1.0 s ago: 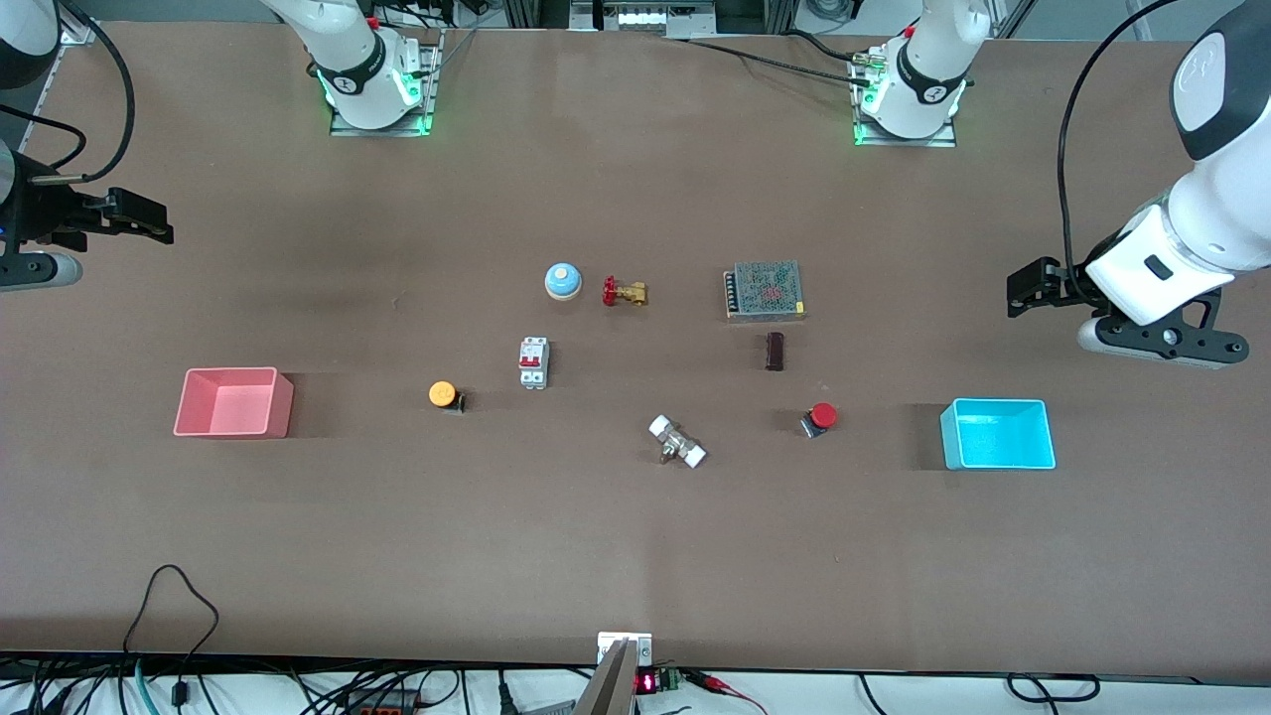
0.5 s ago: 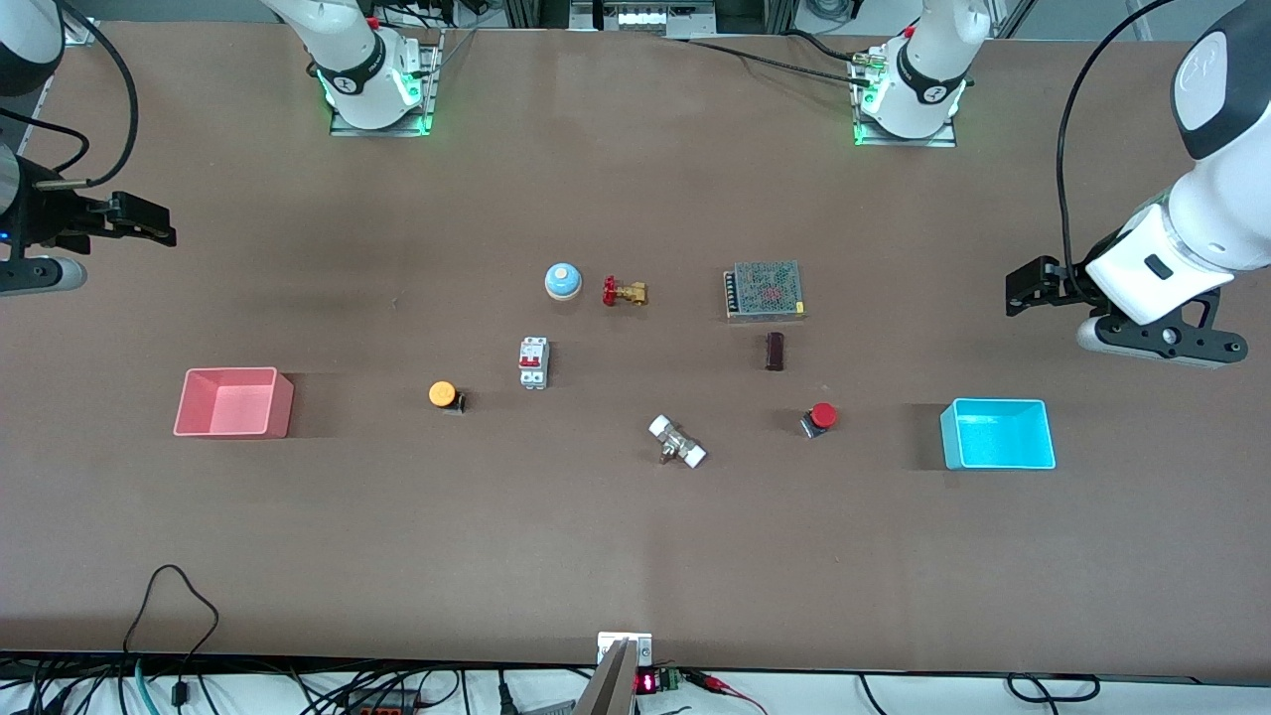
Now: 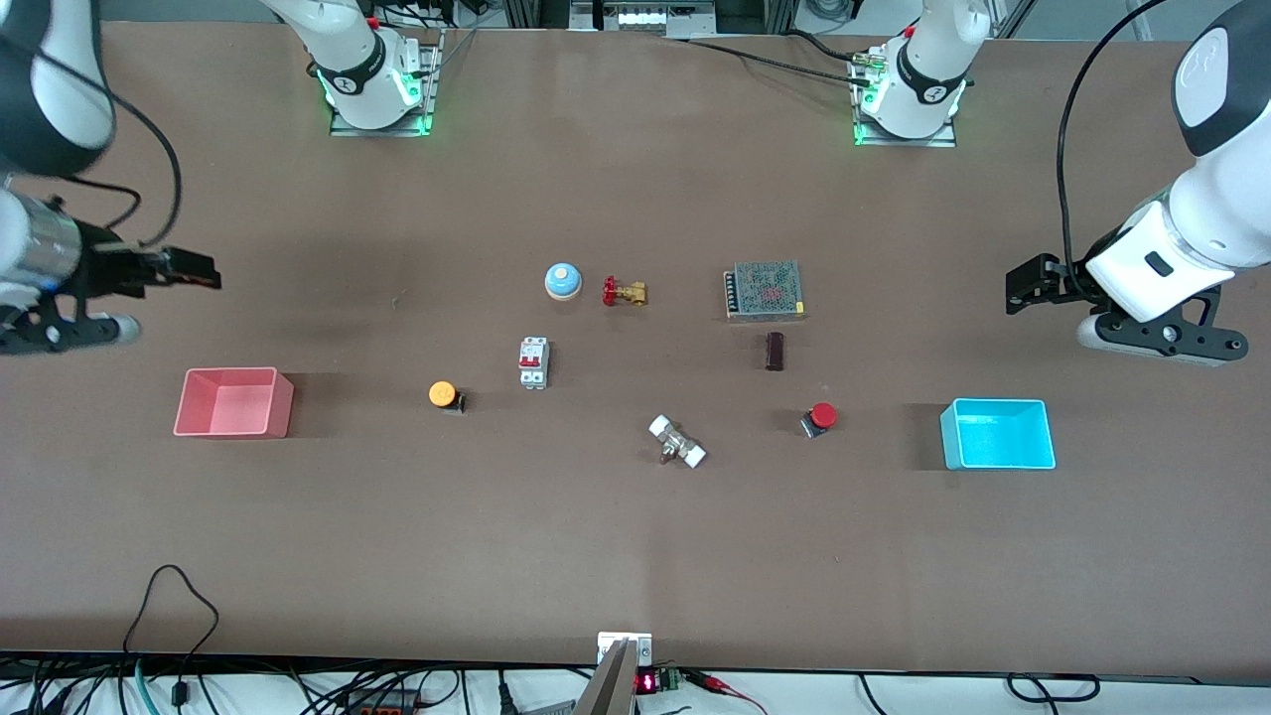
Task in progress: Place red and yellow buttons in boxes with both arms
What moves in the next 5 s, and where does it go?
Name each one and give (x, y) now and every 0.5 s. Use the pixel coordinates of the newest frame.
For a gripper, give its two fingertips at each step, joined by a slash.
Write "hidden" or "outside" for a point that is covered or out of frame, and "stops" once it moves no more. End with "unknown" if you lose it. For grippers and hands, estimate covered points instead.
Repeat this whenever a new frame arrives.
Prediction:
yellow push button: (447, 395) (447, 395) (447, 395) (447, 395) (447, 395) (447, 395) (447, 395) (447, 395) (447, 395) (447, 395) (395, 398)
red push button: (818, 419) (818, 419) (818, 419) (818, 419) (818, 419) (840, 422) (900, 431) (959, 438) (1000, 429) stops
robot's left gripper: (1009, 307)/(1086, 319) (918, 327)/(987, 346) (825, 410)/(884, 413) (800, 435)/(852, 424) (798, 431)/(836, 421) (803, 427)/(823, 421) (815, 426)/(836, 422) (964, 446)/(989, 446) (1010, 433)/(1035, 433) (982, 435)/(1004, 434) (976, 436)/(999, 436)
robot's right gripper: (146, 291)/(216, 284) (202, 349)/(268, 346) (278, 375)/(339, 374) (357, 383)/(414, 386) (364, 383)/(421, 387) (377, 388)/(432, 394) (397, 387)/(452, 392) (414, 391)/(467, 393) (417, 396)/(460, 399) (430, 397)/(452, 398) (392, 404)/(414, 405)

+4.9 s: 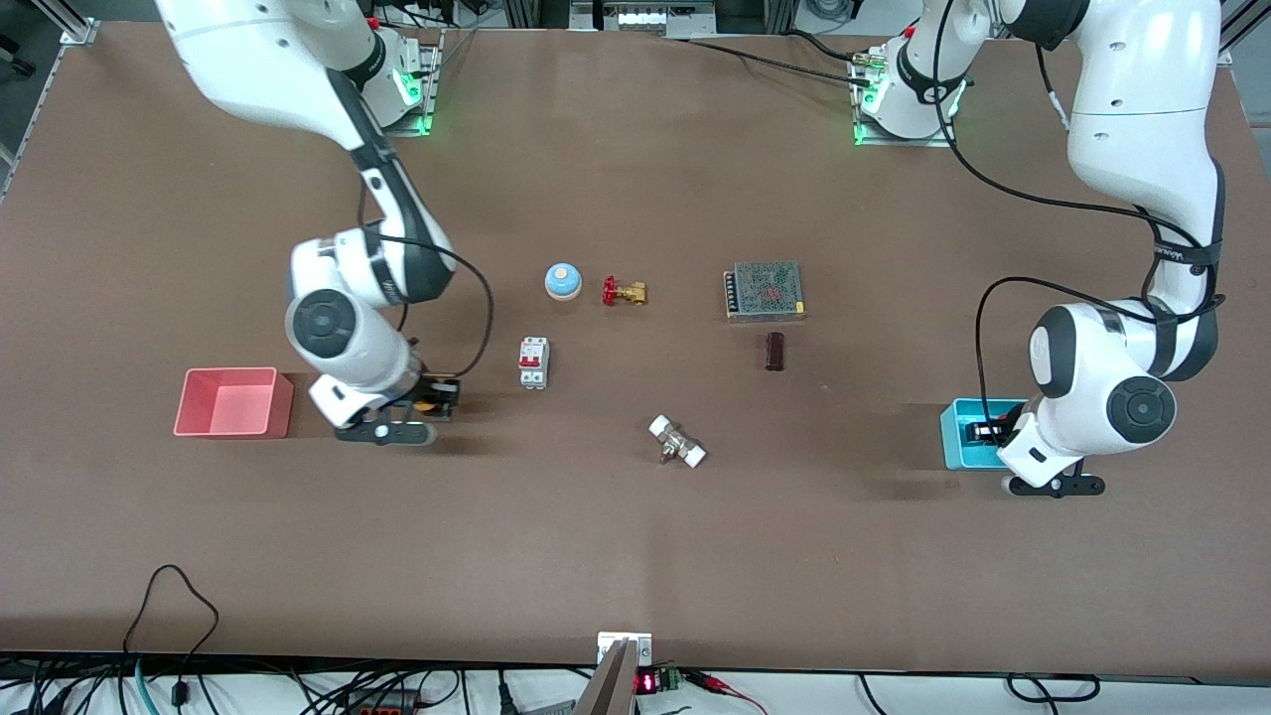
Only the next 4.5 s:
yellow push button: (435, 399) (293, 395) (205, 396) (229, 413) (242, 411) stops
robot's left gripper: (978, 437)/(1000, 436) (971, 437)/(1011, 436) (994, 413)/(1057, 413) (1008, 349)/(1082, 355) (1015, 300)/(1094, 311) (1023, 269)/(1102, 277) (1023, 261)/(1100, 268) stops
robot's right gripper: (420, 403)/(441, 404) (268, 394)/(291, 394) (185, 391)/(208, 392) (212, 410)/(233, 411) (226, 410)/(247, 411) (218, 410)/(254, 411) (195, 411)/(250, 410) (115, 360)/(182, 356) (75, 265)/(155, 263) (79, 267)/(158, 265)

